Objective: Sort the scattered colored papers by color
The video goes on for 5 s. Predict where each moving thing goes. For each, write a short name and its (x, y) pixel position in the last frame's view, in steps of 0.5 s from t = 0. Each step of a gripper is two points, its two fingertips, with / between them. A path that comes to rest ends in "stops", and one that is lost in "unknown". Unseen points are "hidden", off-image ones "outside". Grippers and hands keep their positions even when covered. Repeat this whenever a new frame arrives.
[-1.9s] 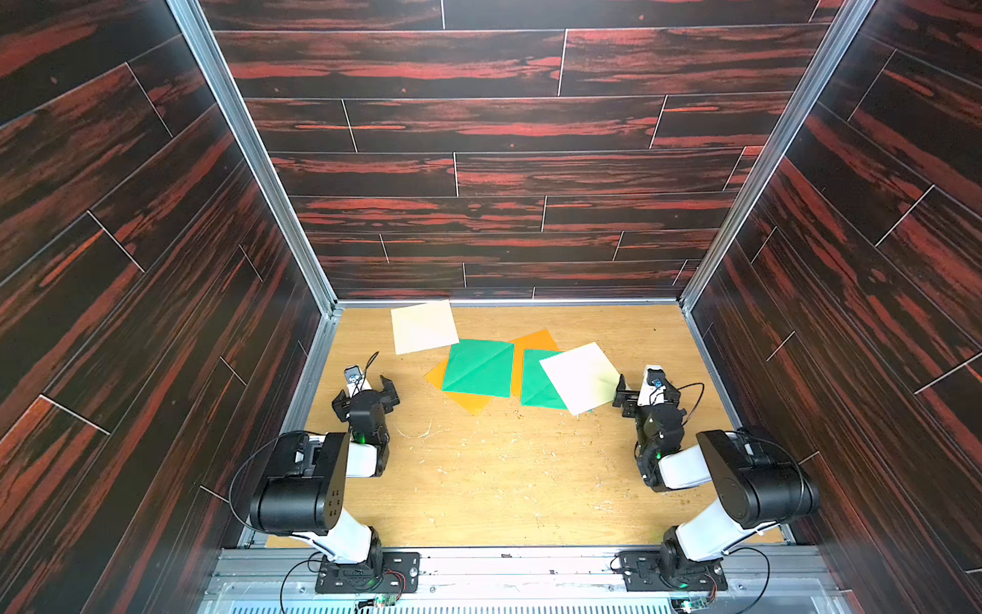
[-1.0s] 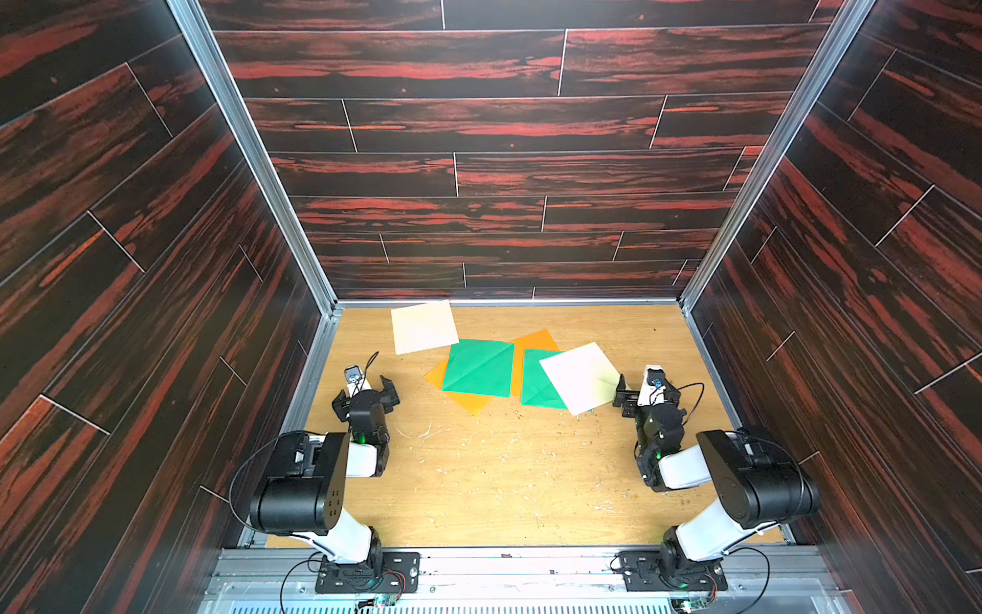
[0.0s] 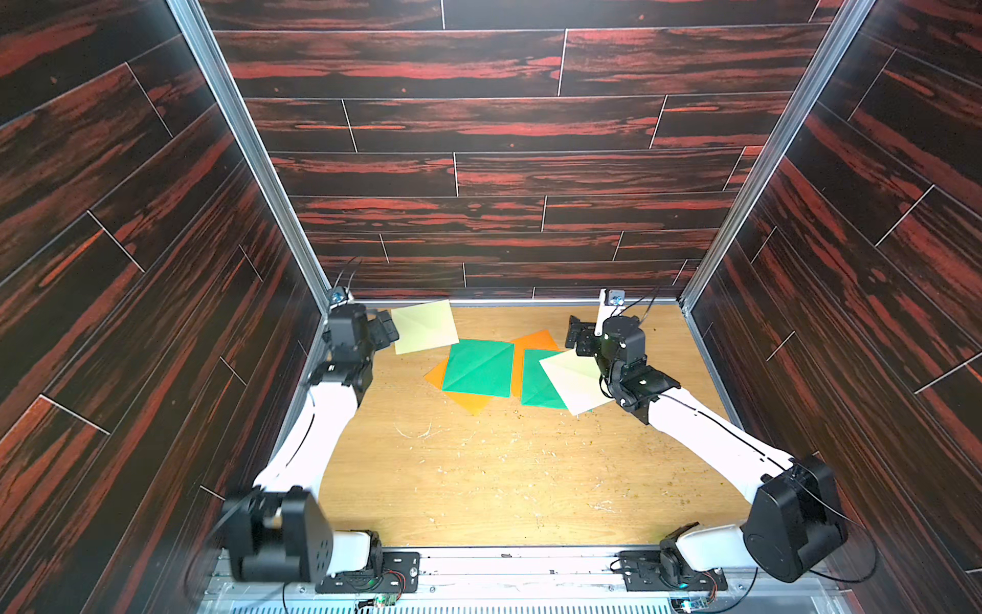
cream paper sheet: (425, 327) (425, 327) (425, 327) (423, 329) (415, 344) (411, 375) (415, 401) (419, 425) stops
robot's left gripper: (345, 330)/(383, 316) (383, 338)/(406, 328) (408, 327)/(431, 319) (412, 337)/(435, 330) (403, 358)/(426, 347) (399, 396)/(421, 377) (404, 431)/(428, 411) (384, 428)/(411, 403) (374, 468)/(400, 440) (371, 464)/(398, 436) (373, 455)/(399, 429)
robot's right gripper: (570, 318)/(609, 319) (546, 355)/(584, 350) (538, 366)/(575, 359) (537, 369)/(574, 363) (536, 377)/(572, 369) (527, 385)/(562, 376) (492, 368)/(524, 357) (450, 368)/(474, 359) (449, 403)/(466, 397) (436, 406)/(451, 400) (432, 407)/(448, 401)

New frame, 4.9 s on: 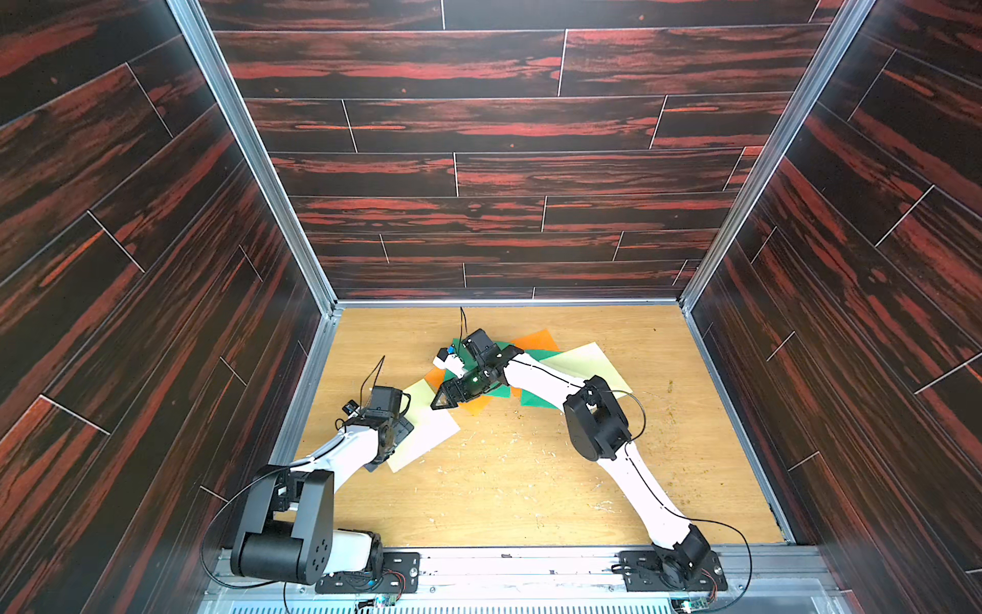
robot's left gripper: (373, 455)/(399, 429) (373, 455)/(399, 429) (374, 454)/(400, 430) (378, 453)/(404, 429) (369, 450)/(395, 424) (369, 465)/(395, 438) (370, 460)/(396, 434) (368, 443)/(395, 417) (379, 429)/(406, 406) (408, 408)/(430, 394) (416, 410)/(439, 397)
robot's right gripper: (433, 407)/(448, 400) (423, 416)/(439, 408) (422, 419)/(437, 412) (440, 404)/(461, 394) (438, 407)/(456, 397) (436, 421)/(453, 410) (445, 440)/(460, 427) (438, 481)/(451, 463) (449, 469)/(470, 451) (489, 381)/(519, 371) (499, 380)/(531, 370)

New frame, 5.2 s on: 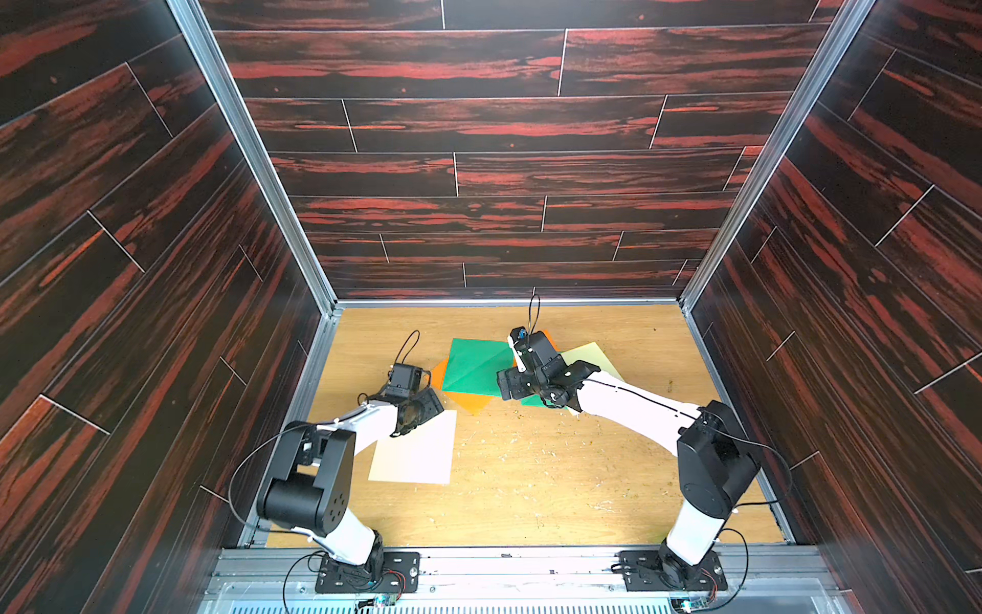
cream paper sheet: (414, 445) (411, 461) stops
cream paper sheet: (585, 378) (585, 378) (585, 378) (585, 378) (575, 379) (571, 379) (569, 379) (569, 371) (574, 368) (572, 373) (554, 373)
robot's left gripper: (416, 421)/(439, 407) (408, 438)/(435, 423) (429, 380)/(455, 364) (482, 374)/(504, 358) (515, 372)/(535, 355) (530, 370)/(550, 354) (532, 376)/(554, 360) (538, 374)/(560, 358) (542, 372)/(564, 356) (541, 374)/(563, 359) (534, 379)/(557, 365)
robot's right gripper: (498, 381)/(530, 371) (497, 385)/(529, 375) (572, 360)/(604, 368) (585, 372)/(614, 383) (577, 375)/(603, 387) (574, 375)/(599, 387) (572, 375)/(597, 387) (569, 374)/(593, 386) (564, 375)/(585, 386) stops

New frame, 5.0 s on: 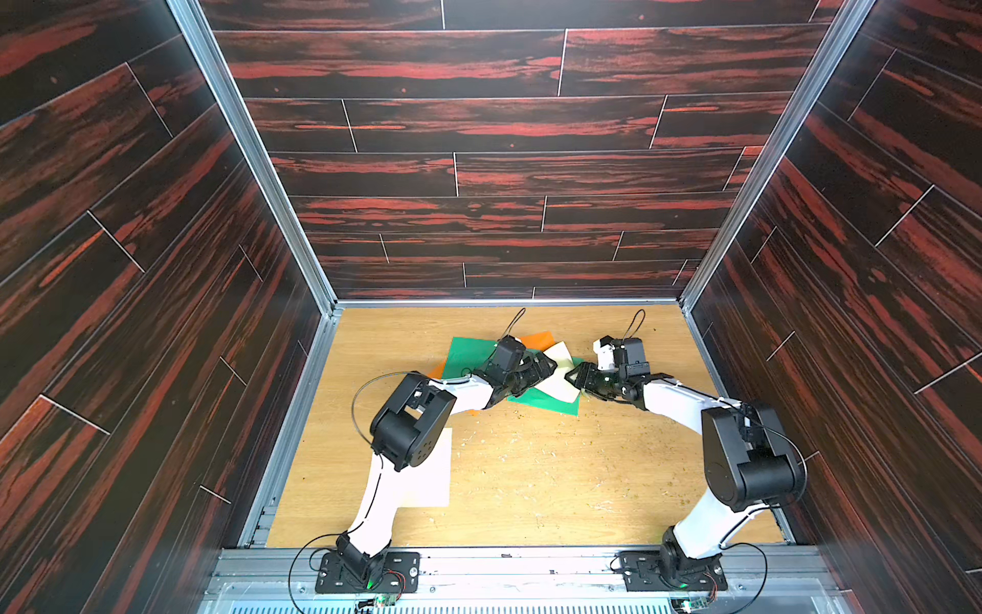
cream paper sheet: (554, 373) (553, 374) (559, 382) (562, 385) (555, 398) (514, 423) (451, 456) (420, 467) stops
robot's left gripper: (534, 379)/(557, 365) (538, 366)/(553, 353) (541, 381)/(552, 374) (545, 384)/(550, 381) (543, 386)/(544, 386) (489, 408)/(490, 409) (447, 439)/(447, 440) (418, 447)/(419, 447) (407, 446)/(408, 446) (395, 445)/(405, 447) (380, 441)/(397, 445)
robot's right gripper: (565, 377)/(579, 384) (562, 378)/(576, 385) (561, 378)/(576, 386) (560, 380)/(575, 388) (562, 376)/(579, 383) (568, 365)/(586, 371) (566, 370)/(585, 376) (565, 370)/(583, 377) (564, 372)/(583, 378) (564, 373)/(583, 379) (539, 390)/(557, 393)

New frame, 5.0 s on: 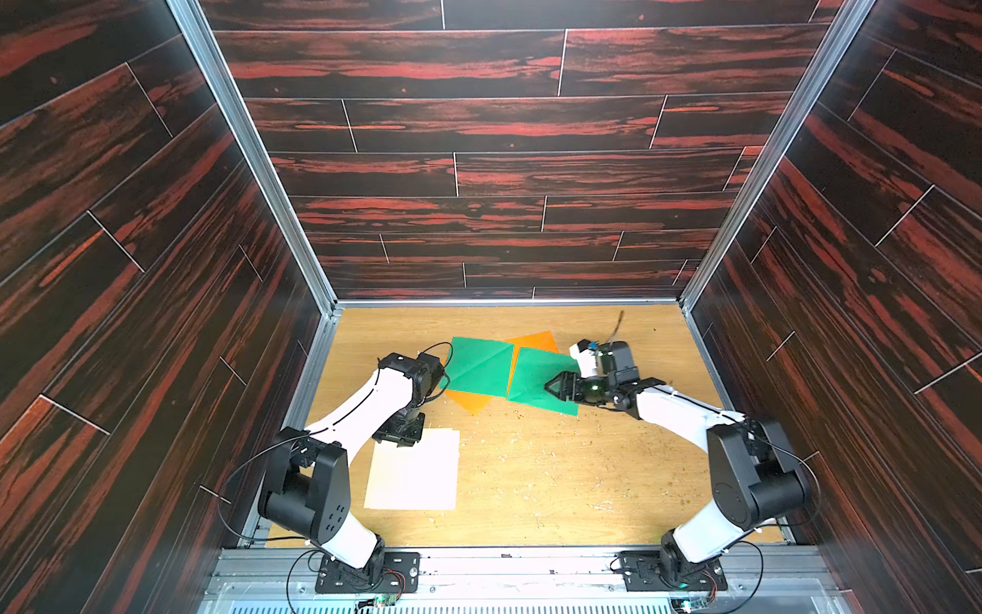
green paper sheet: (546, 381) (546, 381) (546, 381) (546, 381) (546, 381) (546, 381) (546, 381) (546, 382) (556, 391) (565, 399) (565, 399)
robot's left gripper: (381, 442)/(398, 445) (373, 408)/(403, 402) (366, 401)/(406, 386) (365, 403)/(406, 387) (366, 407)/(407, 391) (402, 391)/(437, 376) (475, 356)/(491, 345) (508, 357)/(524, 348) (510, 358)/(526, 349) (539, 377)/(557, 371) (538, 386)/(556, 380)
robot's right gripper: (544, 387)/(562, 391) (478, 448)/(494, 442) (450, 478)/(468, 467) (436, 479)/(454, 467) (431, 475)/(451, 463) (496, 369)/(522, 367) (526, 370)/(550, 372) (542, 384)/(567, 388) (558, 398)/(583, 404) (566, 389)/(593, 396) (594, 402)/(620, 417)

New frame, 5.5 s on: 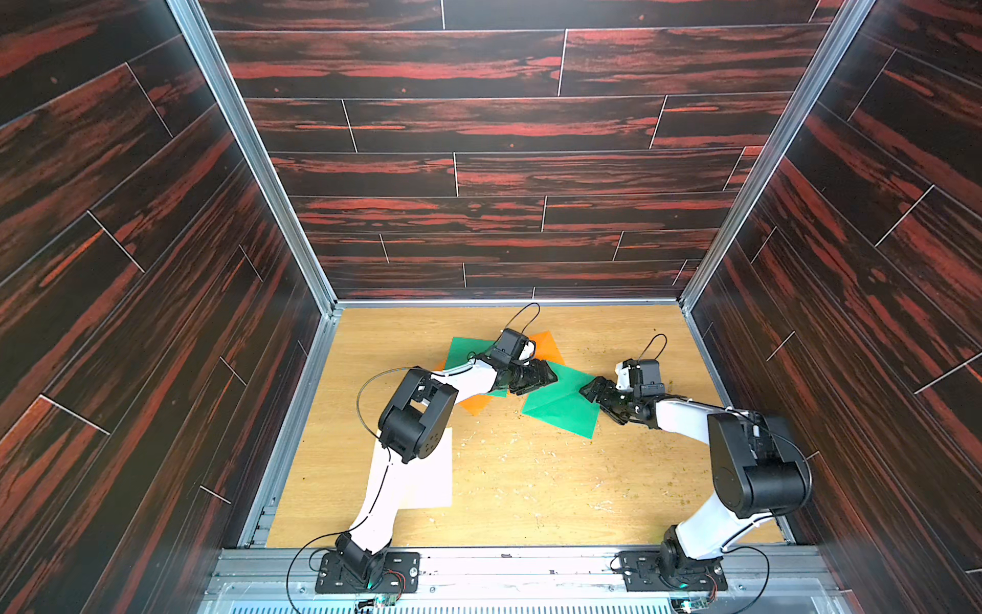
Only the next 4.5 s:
green paper sheet: (565, 399) (560, 393) (555, 385) (551, 383) (554, 388) (553, 390) (551, 387) (555, 393) (559, 399) (561, 402)
robot's right gripper: (580, 392)/(600, 407) (570, 386)/(585, 401) (562, 381)/(572, 394) (558, 373)/(565, 385) (558, 386)/(567, 399) (556, 390)/(562, 404) (559, 382)/(561, 393) (559, 395)/(565, 411) (565, 396)/(561, 417) (569, 404)/(566, 421)

